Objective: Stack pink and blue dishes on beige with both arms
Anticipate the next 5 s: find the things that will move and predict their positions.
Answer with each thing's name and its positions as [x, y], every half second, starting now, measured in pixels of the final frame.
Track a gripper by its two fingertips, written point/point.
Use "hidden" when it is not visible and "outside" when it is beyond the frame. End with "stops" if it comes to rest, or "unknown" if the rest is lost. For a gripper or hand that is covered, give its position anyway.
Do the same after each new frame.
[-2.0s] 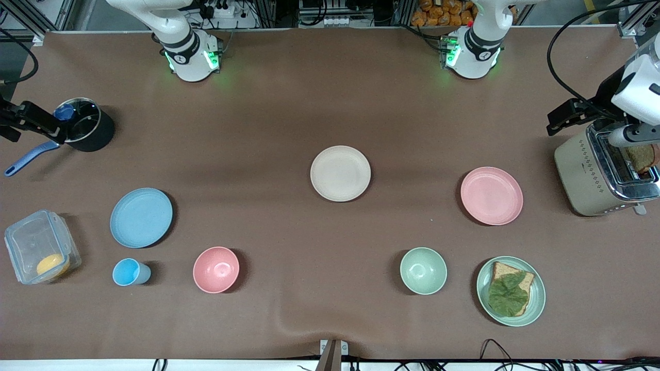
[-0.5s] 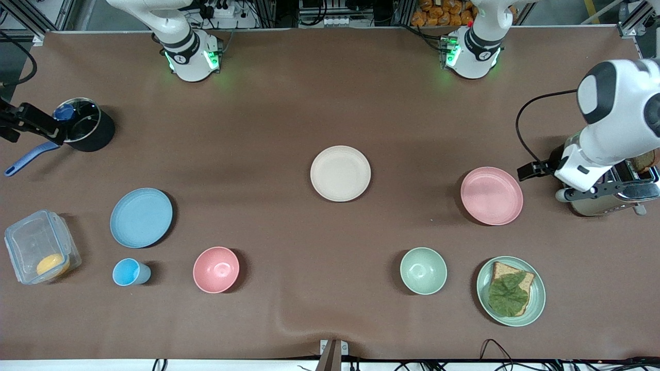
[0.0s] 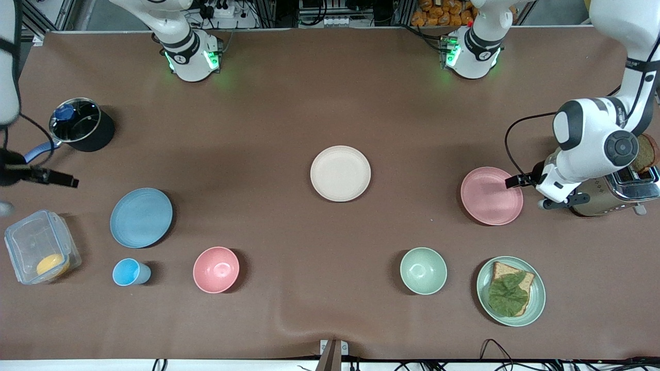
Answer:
pink plate: [492, 196] [492, 196] [492, 196] [492, 196] [493, 196] [489, 196] [466, 195] [430, 188] [393, 179] [356, 170] [343, 168]
blue plate: [141, 217] [141, 217] [141, 217] [140, 217] [139, 218] [138, 218] [143, 213] [151, 208] [158, 207] [164, 205] [173, 204]
robot's left gripper: [508, 186]/[535, 181] [501, 188]/[527, 184] [513, 189]/[538, 184] [513, 190]/[533, 187] [515, 191]/[523, 189] [516, 193]/[518, 193] [500, 191]/[502, 191] [453, 185]/[455, 185] [396, 170]/[398, 170] [377, 166]/[379, 166] [371, 163]/[372, 163]
robot's right gripper: [43, 178]/[76, 184] [73, 214]/[102, 218] [95, 218]/[121, 221] [100, 215]/[121, 218] [111, 216]/[113, 216] [107, 214]/[108, 214] [115, 207]/[116, 208] [122, 201]/[122, 201] [137, 199]/[138, 199] [137, 197]/[138, 197] [150, 194]/[151, 195]

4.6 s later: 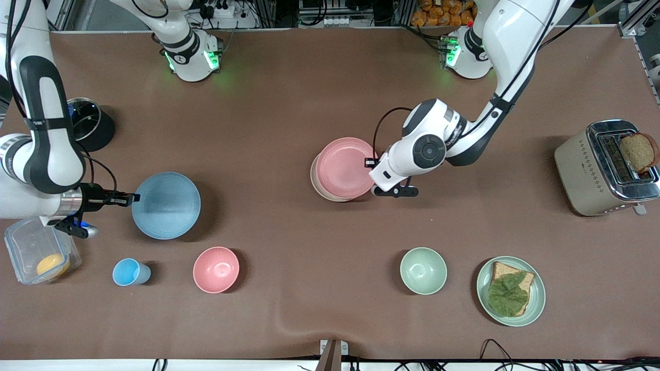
blue plate: [166, 205] [175, 203] [183, 201] [190, 198] [239, 186] [294, 173] [327, 168] [338, 167] [339, 165] [338, 171] [338, 171]
robot's left gripper: [375, 165]/[377, 166] [370, 164]/[372, 164] [366, 167]/[367, 167] [360, 179]/[376, 181] [408, 191]/[440, 191] [457, 166]/[497, 161] [507, 152]/[551, 147] [531, 147]/[574, 143] [538, 142]/[581, 138] [538, 139]/[581, 135] [538, 136]/[582, 133]
robot's right gripper: [138, 197]/[139, 197] [153, 194]/[154, 194] [152, 193]/[153, 194] [157, 190]/[158, 190] [212, 178]/[213, 178] [265, 161]/[266, 161] [305, 151]/[305, 152] [313, 151]/[314, 152] [313, 151]/[314, 152] [306, 156]/[321, 163] [235, 171]/[262, 180]

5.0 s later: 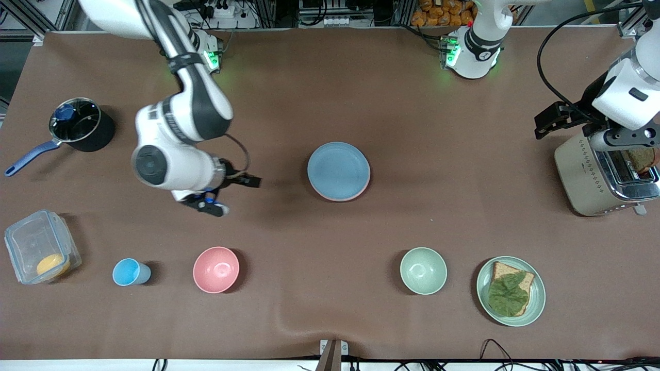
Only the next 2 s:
robot's right gripper: [233, 171]/[260, 180] [151, 183]/[181, 185] [90, 165]/[126, 160] [56, 143]/[97, 136] [34, 140]/[76, 136]

